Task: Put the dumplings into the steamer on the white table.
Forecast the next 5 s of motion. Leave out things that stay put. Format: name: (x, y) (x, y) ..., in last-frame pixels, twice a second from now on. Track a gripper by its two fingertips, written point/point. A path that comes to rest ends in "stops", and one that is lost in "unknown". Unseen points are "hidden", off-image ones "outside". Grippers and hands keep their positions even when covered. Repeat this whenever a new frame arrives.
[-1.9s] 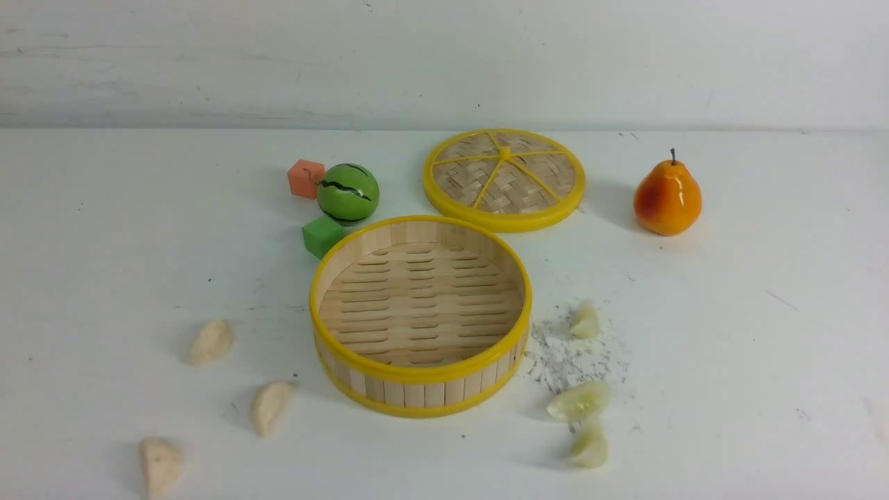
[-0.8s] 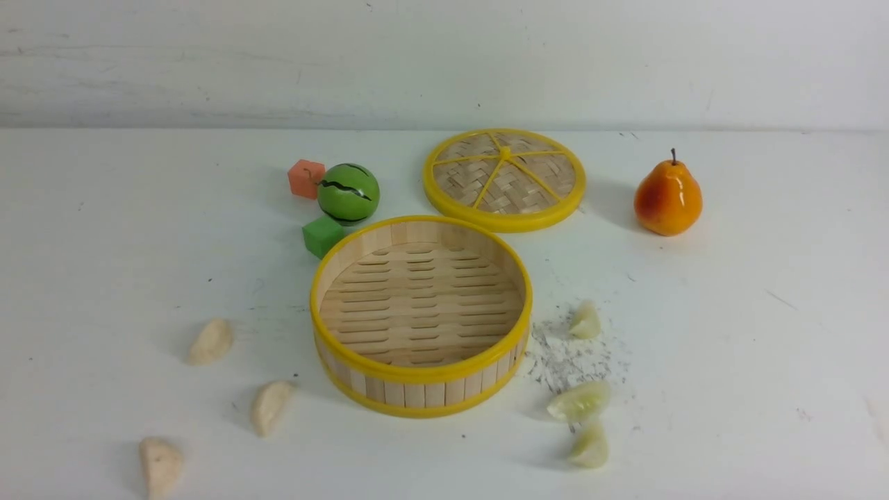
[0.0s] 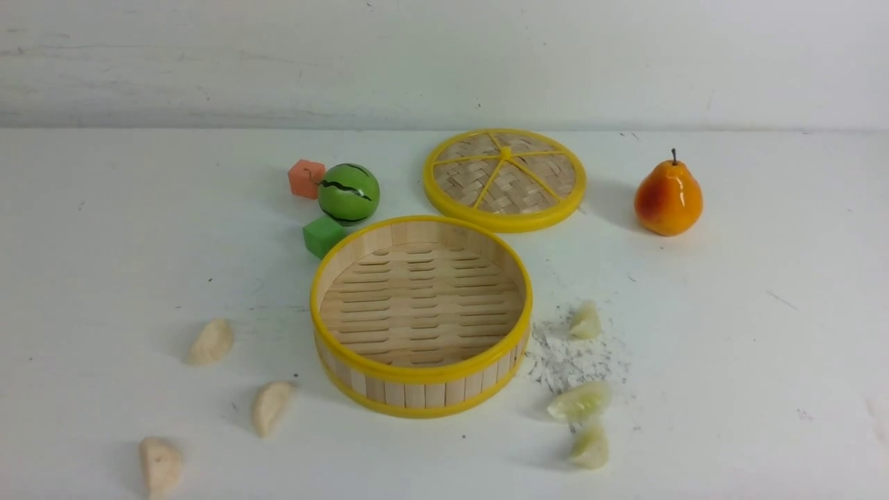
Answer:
white dumpling: (211, 340) (211, 340) (211, 340) (211, 340) (211, 340) hidden hidden (271, 255) (333, 267) (396, 279) (396, 279)
robot's left gripper: outside outside outside outside (152, 315)/(152, 315) (184, 315)/(223, 322) (209, 337)/(231, 342) (329, 207)/(351, 201) (398, 276)/(419, 276) (349, 226)/(397, 222) (167, 410)/(218, 400)
robot's right gripper: outside outside outside outside outside (735, 438)/(736, 437) (704, 424)/(706, 423) (699, 423)/(703, 423) (682, 445)/(686, 444) stops

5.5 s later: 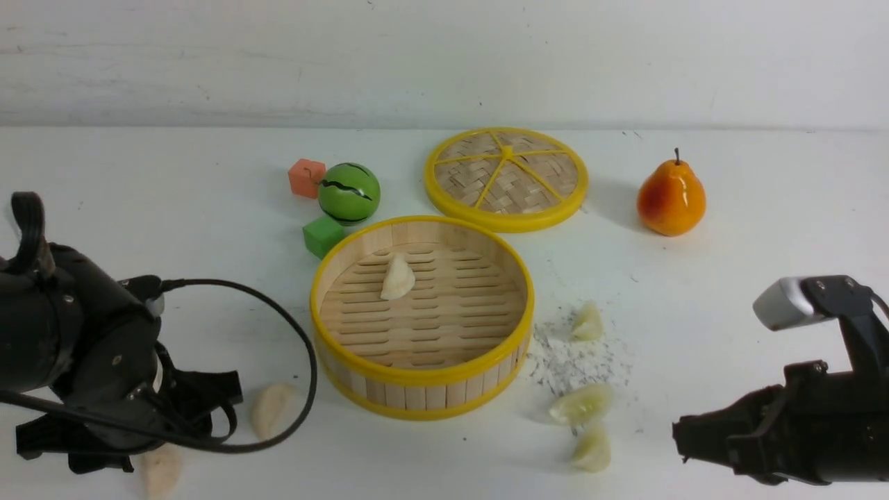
white dumpling: (160, 467) (255, 356) (374, 242) (432, 282) (432, 276) stops
white dumpling: (271, 408) (271, 408) (271, 408) (271, 408) (271, 408) (271, 408) (306, 325) (360, 277) (439, 281) (472, 283) (472, 282)
robot's left gripper: (135, 450)/(195, 433) (166, 448)/(195, 442) (375, 227)/(398, 219) (433, 273)/(456, 269) (362, 215)/(414, 217) (241, 390)/(291, 393) (264, 408)/(295, 410) (420, 234)/(451, 230) (466, 261)/(493, 262) (468, 246)/(507, 248) (364, 16)/(384, 17)
robot's right gripper: (678, 441)/(683, 439) (675, 441)/(681, 439) (676, 434)/(682, 432) (674, 437)/(680, 435) (671, 438)/(678, 436) (667, 437)/(675, 434) (667, 437)/(674, 434) (670, 430)/(677, 427) (668, 437)/(676, 434) (666, 438)/(676, 434) (693, 365)/(721, 362)

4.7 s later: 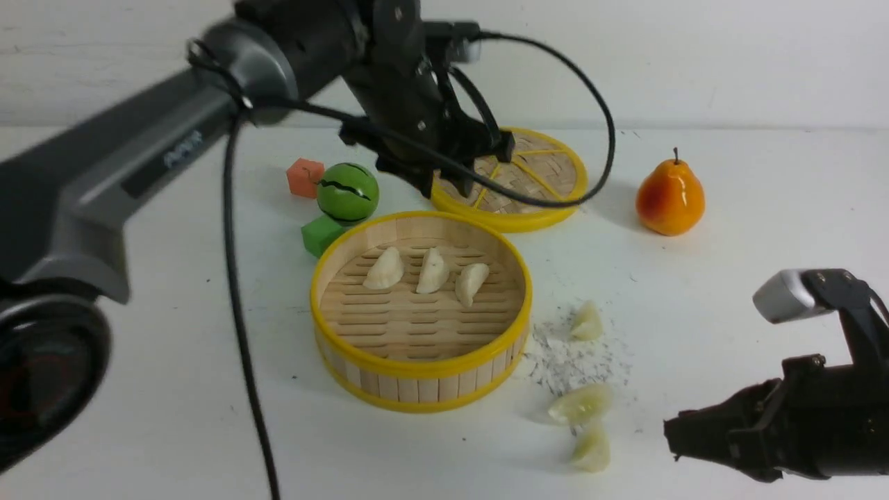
pale green dumpling: (586, 321) (586, 321) (586, 321) (527, 306) (439, 278) (394, 306) (401, 303) stops
pale green dumpling: (579, 403) (579, 403) (579, 403) (579, 403) (579, 403) (579, 403) (579, 403) (582, 399) (592, 400) (606, 408) (569, 389)
robot's left gripper: (439, 170)/(476, 174) (277, 27)/(292, 28) (30, 372)/(45, 376) outside (41, 428)/(58, 430) (64, 419)/(83, 420) (64, 421)/(85, 422) (57, 440)/(80, 440) (65, 429)/(89, 429) (65, 424)/(91, 425) (66, 418)/(93, 419)
robot's right gripper: (669, 438)/(682, 433) (655, 325)/(688, 322) (567, 313)/(608, 317) (580, 325)/(602, 327) (436, 257)/(457, 254) (388, 301)/(409, 299) (370, 264)/(420, 262) (552, 372)/(597, 365) (557, 383)/(601, 380) (579, 399)/(611, 393) (551, 313)/(572, 311)

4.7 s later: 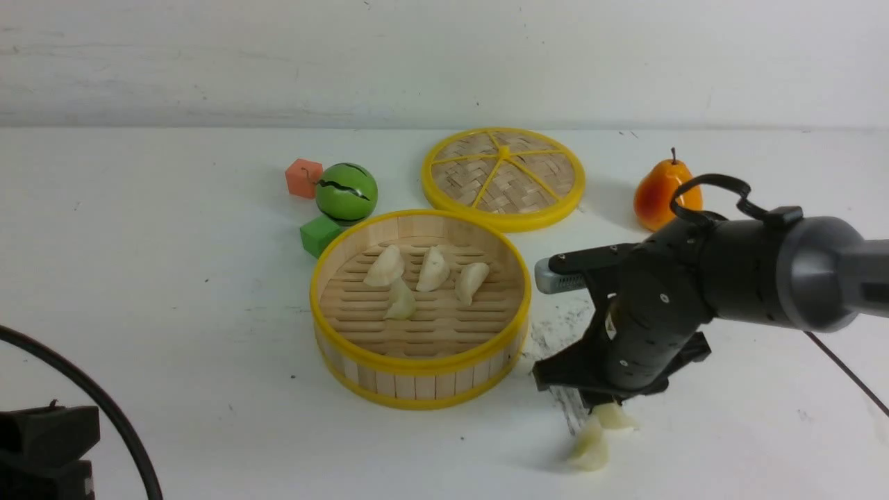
pale green dumpling: (611, 412) (541, 374) (470, 335) (414, 303) (417, 300) (419, 296) stops
pale green dumpling: (590, 447) (590, 447) (590, 447) (590, 447) (590, 447) (590, 447) (587, 435) (572, 372) (487, 313) (477, 314) (476, 322)
robot's right gripper: (582, 399)/(608, 393) (470, 243)/(490, 245) (402, 290)/(419, 294) (403, 285)/(421, 291) (403, 264)/(443, 273) (537, 330)/(584, 324) (563, 430)/(606, 434) (565, 387)/(589, 387) (450, 263)/(470, 258) (449, 291)/(482, 280) (421, 245)/(450, 236)

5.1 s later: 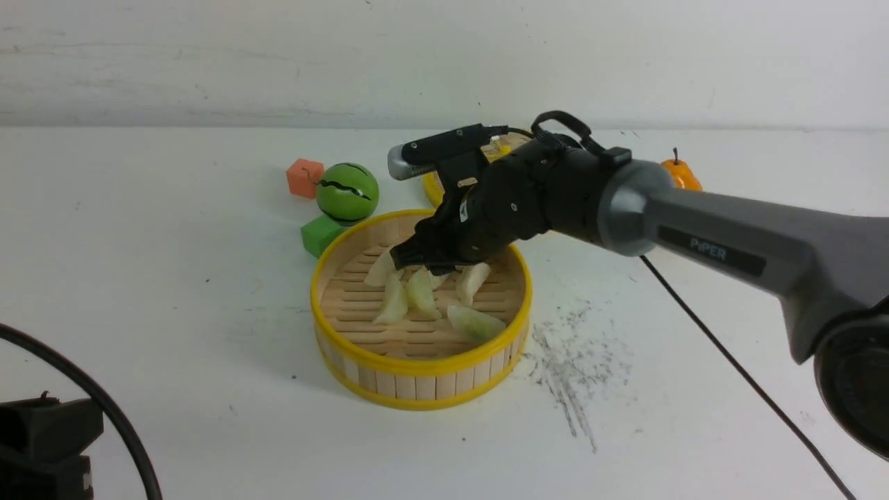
pale green dumpling: (392, 301) (375, 312) stops
robot's left gripper: (58, 411)/(97, 412) (56, 411)/(95, 413) (56, 411)/(95, 413) outside outside outside outside outside outside outside outside
robot's right gripper: (423, 256)/(452, 246) (422, 281)/(450, 266) (493, 293)/(519, 273) (628, 205)/(628, 205) (765, 346)/(766, 345) (816, 422)/(818, 420) outside outside outside stops

